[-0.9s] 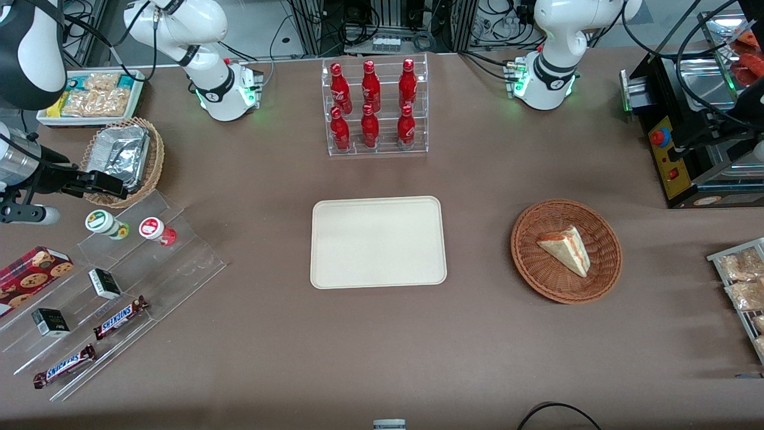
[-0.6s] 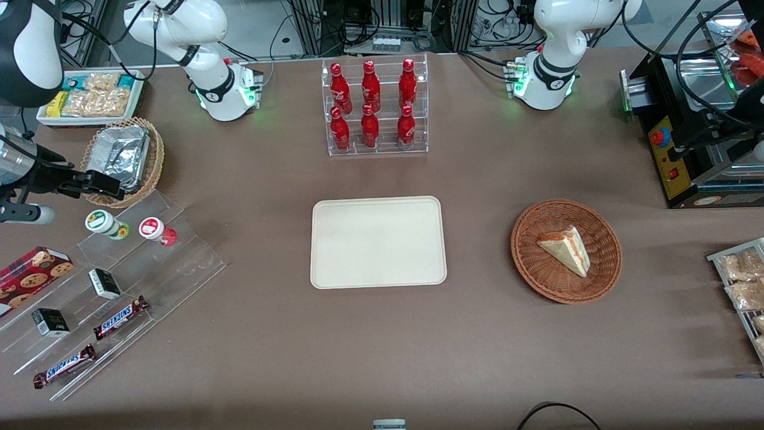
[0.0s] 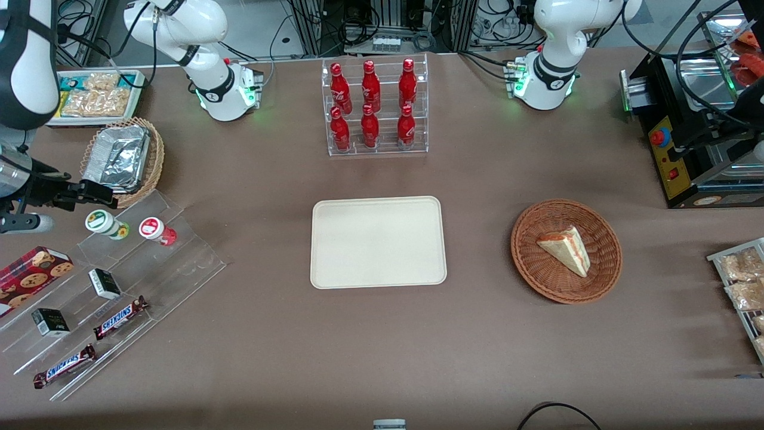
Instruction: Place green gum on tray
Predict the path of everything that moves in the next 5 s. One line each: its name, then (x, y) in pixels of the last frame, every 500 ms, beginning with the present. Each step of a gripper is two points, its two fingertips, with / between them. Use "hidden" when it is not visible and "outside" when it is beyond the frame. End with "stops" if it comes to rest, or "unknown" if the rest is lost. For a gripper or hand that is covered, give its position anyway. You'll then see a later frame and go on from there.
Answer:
green gum bottle with white lid: (107, 225) (107, 225) (107, 225) (107, 225) (107, 225) (107, 225) (107, 225) (101, 225) (120, 223) (187, 213) hidden
gripper: (76, 207)/(116, 205) (76, 222)/(113, 209) (78, 224)/(114, 206) (82, 230)/(117, 212) (85, 232)/(119, 214) (85, 231)/(119, 213) (95, 229)/(116, 218) (90, 229)/(112, 217) (94, 230)/(117, 215) (166, 215)/(190, 203) (264, 207)/(288, 201)

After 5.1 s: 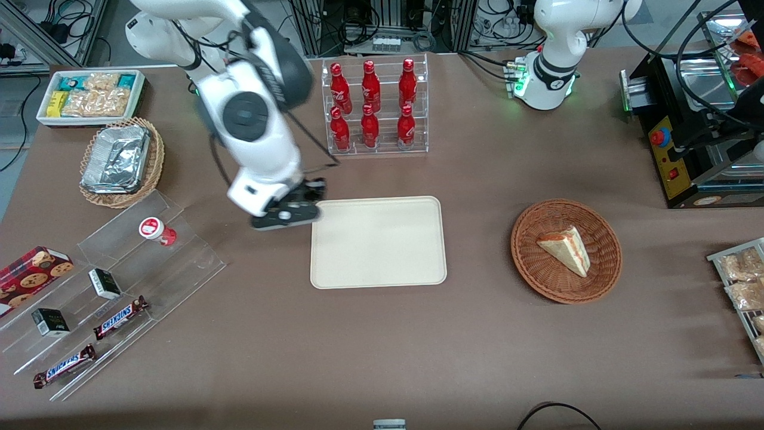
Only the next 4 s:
gripper: (289, 209)/(313, 205) (340, 227)/(361, 226) (365, 232)/(385, 231) (372, 229)/(391, 228) (366, 229)/(396, 228) (329, 226)/(364, 225) (228, 209)/(267, 208) (133, 204)/(172, 204) (91, 199)/(130, 201)

